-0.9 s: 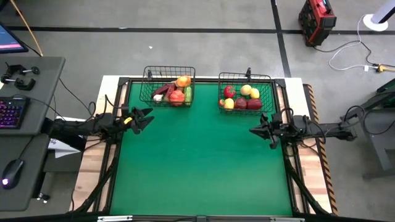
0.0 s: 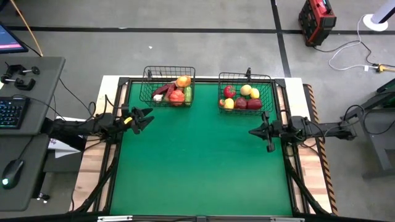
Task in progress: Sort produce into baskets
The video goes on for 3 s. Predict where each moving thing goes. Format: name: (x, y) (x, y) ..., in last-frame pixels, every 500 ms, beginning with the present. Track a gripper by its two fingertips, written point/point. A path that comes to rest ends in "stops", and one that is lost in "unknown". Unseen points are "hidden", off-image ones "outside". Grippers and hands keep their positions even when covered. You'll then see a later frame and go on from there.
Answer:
robot's left gripper: (153, 110)/(154, 117) (153, 110)/(154, 117) (156, 119)/(155, 134) stops

